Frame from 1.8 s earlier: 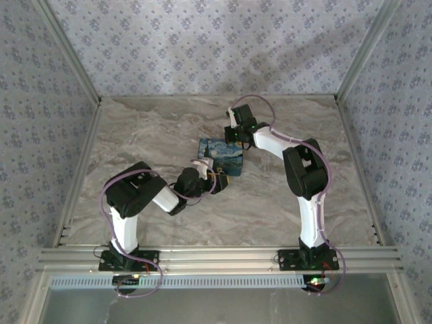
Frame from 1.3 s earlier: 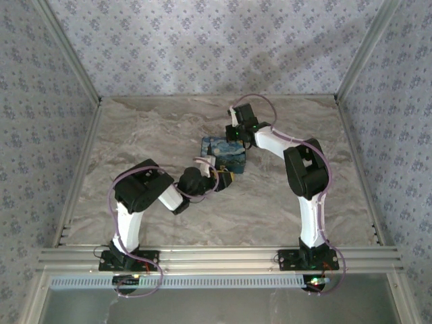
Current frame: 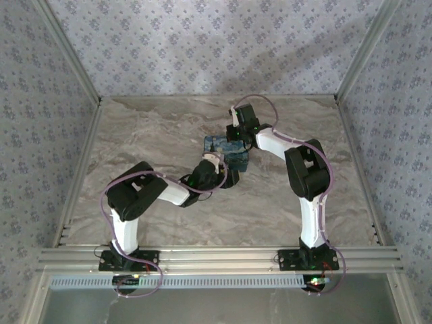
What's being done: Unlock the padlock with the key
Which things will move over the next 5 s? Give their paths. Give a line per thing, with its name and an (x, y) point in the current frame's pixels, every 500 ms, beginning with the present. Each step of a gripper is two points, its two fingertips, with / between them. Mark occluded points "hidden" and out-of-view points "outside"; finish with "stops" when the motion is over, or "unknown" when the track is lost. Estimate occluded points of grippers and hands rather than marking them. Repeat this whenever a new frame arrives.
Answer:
blue Starry Night tin box: (226, 154) (228, 153) (230, 152) (232, 151) (234, 151) (234, 151) (234, 150) stops
robot's left gripper: (225, 172)/(237, 173) (230, 173)/(239, 174) (230, 170)/(237, 171) (235, 169)/(241, 170) (238, 170)/(247, 171) (234, 171)/(237, 171) (234, 169)/(238, 169) (237, 168)/(243, 167) (239, 168)/(239, 168) (237, 170)/(238, 170) (235, 171)/(235, 171)
robot's right gripper: (230, 131)/(230, 131) (229, 131)/(230, 131) (230, 131)/(230, 131) (231, 130)/(232, 130) (232, 129)/(232, 129) (232, 130)/(233, 130) (233, 130)/(234, 130) (234, 129)/(234, 129) (235, 129)/(235, 129) (239, 127)/(239, 127) (248, 123)/(249, 123)

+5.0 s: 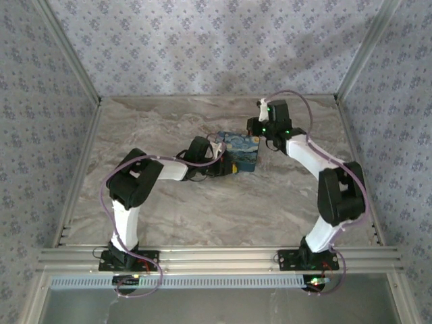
small blue padlock: (236, 171) (236, 169) (237, 165) (237, 162) (237, 158) (238, 155) (238, 155) (237, 155) stops
robot's left gripper: (235, 171)/(235, 171) (235, 168)/(235, 168) (233, 166)/(233, 166) (235, 161)/(235, 161) (236, 157)/(236, 157) (237, 156)/(237, 155) (236, 156)/(236, 156) (235, 156)/(235, 155) (235, 154)/(235, 154) stops
robot's right gripper: (248, 123)/(249, 123) (257, 147)/(258, 147) (253, 169)/(253, 169) (250, 170)/(251, 170) (246, 171)/(246, 171) (244, 166)/(244, 166) (244, 165)/(244, 165) (242, 164)/(242, 164) stops

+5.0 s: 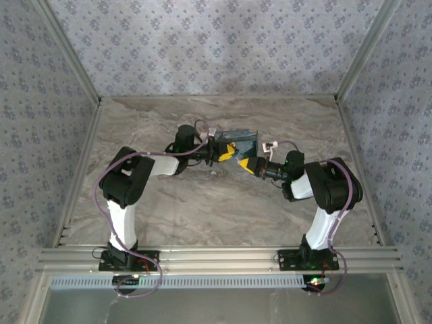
small blue padlock: (235, 152) (234, 152) (235, 151) (235, 151) (235, 150) (235, 149) (234, 149) (234, 150) (233, 151) (232, 159) (231, 161)
small silver key: (238, 158) (238, 158) (238, 157) (238, 157) (238, 156) (238, 155) (238, 155) (237, 155) (236, 156) (233, 165) (232, 167)
robot's left gripper: (233, 152)/(233, 152) (233, 153)/(233, 152) (233, 151)/(233, 151) (233, 151)/(233, 151) (233, 150)/(234, 150) (233, 149)/(233, 148) (233, 148)/(233, 148) (233, 149)/(233, 149) (232, 151)/(232, 150) (229, 159)/(230, 159) (228, 161)/(228, 160)
robot's right gripper: (241, 162)/(241, 162) (241, 160)/(241, 160) (241, 160)/(241, 160) (240, 160)/(240, 160) (240, 158)/(240, 158) (240, 156)/(241, 156) (241, 153)/(241, 153) (238, 152)/(238, 152) (237, 153)/(237, 154) (246, 164)/(248, 169) (234, 171)/(240, 171)

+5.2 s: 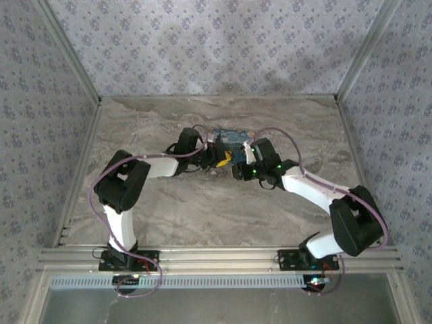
robot's left gripper: (229, 159)/(229, 159) (230, 159)/(230, 159) (230, 159)/(230, 159) (229, 161)/(229, 161) (229, 163)/(230, 163) (230, 163)/(230, 162) (225, 169)/(227, 168) (223, 174)/(227, 172) (210, 169)/(219, 164) (193, 166)/(211, 158) (190, 165)/(208, 156)
robot's right gripper: (234, 171)/(242, 169) (232, 166)/(240, 163) (231, 166)/(236, 163) (232, 168)/(233, 168) (231, 172)/(237, 171) (232, 168)/(239, 165) (233, 173)/(241, 170) (234, 175)/(241, 173) (230, 179)/(238, 175) (229, 183)/(238, 179) (227, 179)/(236, 176)

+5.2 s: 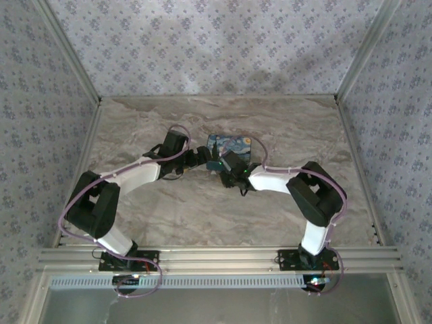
robot's left gripper: (190, 165)/(208, 156) (190, 165)/(208, 156) (191, 164)/(209, 156) (192, 163)/(210, 154) (193, 161)/(211, 153) (194, 162)/(211, 153) (194, 162)/(212, 154) (196, 159)/(214, 152) (197, 159)/(215, 151) (198, 159)/(216, 152) (195, 161)/(213, 153)
robot's right gripper: (226, 177)/(233, 174) (228, 177)/(231, 176) (229, 180)/(231, 179) (230, 183)/(235, 180) (232, 183)/(234, 181) (232, 184)/(237, 182) (235, 184)/(235, 183) (233, 183)/(234, 182) (232, 179)/(233, 178) (229, 174)/(229, 174) (226, 174)/(227, 174)

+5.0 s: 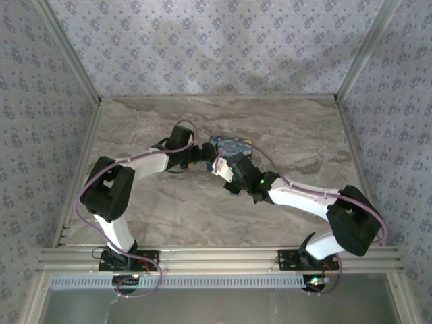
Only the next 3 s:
small blue padlock: (234, 193) (234, 194) hidden hidden hidden (257, 190) (257, 190)
robot's left gripper: (195, 161)/(213, 153) (191, 162)/(209, 154) (188, 164)/(206, 156) (187, 164)/(205, 155) (184, 160)/(202, 152) (160, 150)/(180, 141) (117, 153)/(142, 146)
robot's right gripper: (227, 174)/(227, 174) (229, 183)/(235, 177) (230, 193)/(236, 188) (242, 189)/(247, 186) (252, 182)/(263, 179) (264, 150)/(289, 151) (299, 149)/(323, 156)

